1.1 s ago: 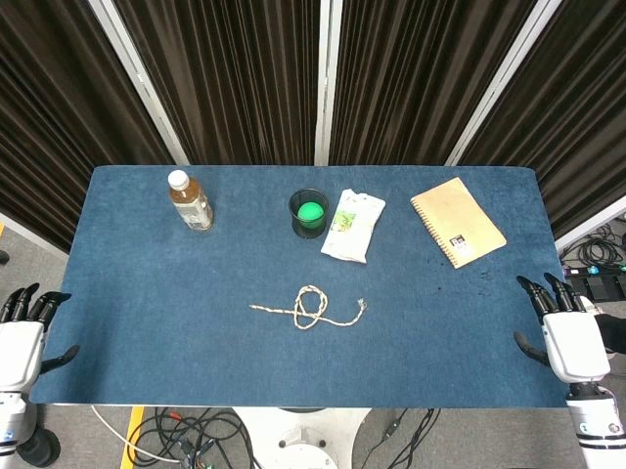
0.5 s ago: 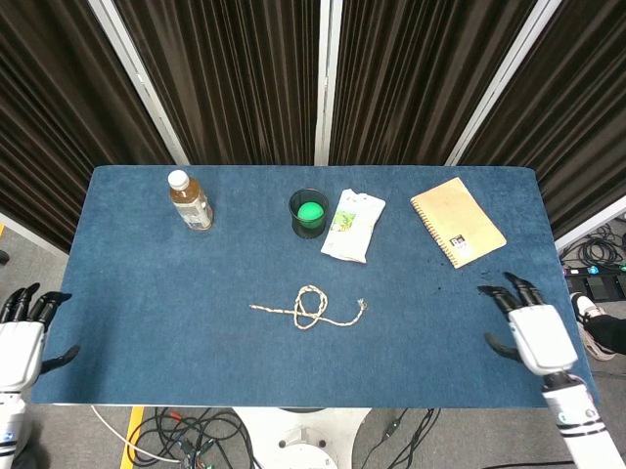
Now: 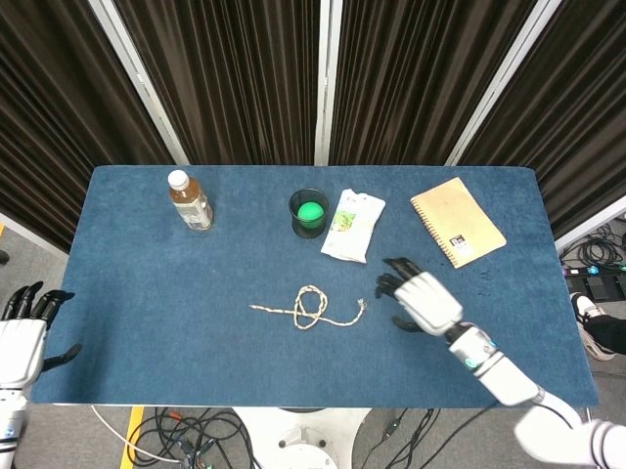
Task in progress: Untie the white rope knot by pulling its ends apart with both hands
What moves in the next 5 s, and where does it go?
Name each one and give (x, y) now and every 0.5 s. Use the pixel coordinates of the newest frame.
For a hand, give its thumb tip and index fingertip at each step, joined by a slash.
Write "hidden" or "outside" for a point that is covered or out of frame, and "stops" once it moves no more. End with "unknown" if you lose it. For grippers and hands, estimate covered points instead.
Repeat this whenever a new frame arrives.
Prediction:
white rope: (310, 312) (310, 312) (310, 312) (311, 312) (312, 310) (316, 305) (317, 303) stops
left robot hand: (81, 346)/(74, 294) (83, 345)/(77, 293) (82, 346)/(76, 295) (85, 345)/(80, 295) (107, 334)/(106, 288) (183, 313)/(189, 285) (250, 311)/(259, 290) (268, 312)/(276, 297) (267, 312)/(274, 303) (268, 310)/(275, 301) (252, 307)/(258, 299)
right robot hand: (392, 319)/(377, 296) (367, 322)/(350, 304) (354, 322)/(344, 312) (350, 319)/(344, 310) (356, 313)/(349, 302) (365, 302)/(357, 293) (367, 300)/(360, 291) (369, 300)/(362, 291) (369, 300)/(363, 291) (371, 299)/(365, 291) (387, 295)/(382, 287)

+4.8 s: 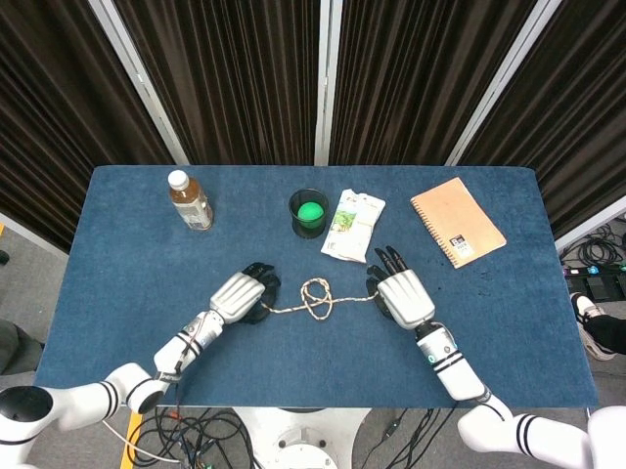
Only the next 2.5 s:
left robot hand: (265, 311)/(271, 303) (226, 300)/(232, 291) (179, 298)/(182, 289) (170, 300)/(172, 291) (146, 302)/(143, 268) (131, 304)/(126, 254)
right robot hand: (375, 298)/(369, 291) (413, 289)/(409, 279) (461, 287)/(459, 278) (472, 297)/(471, 288) (477, 303)/(480, 266) (479, 307)/(486, 252)

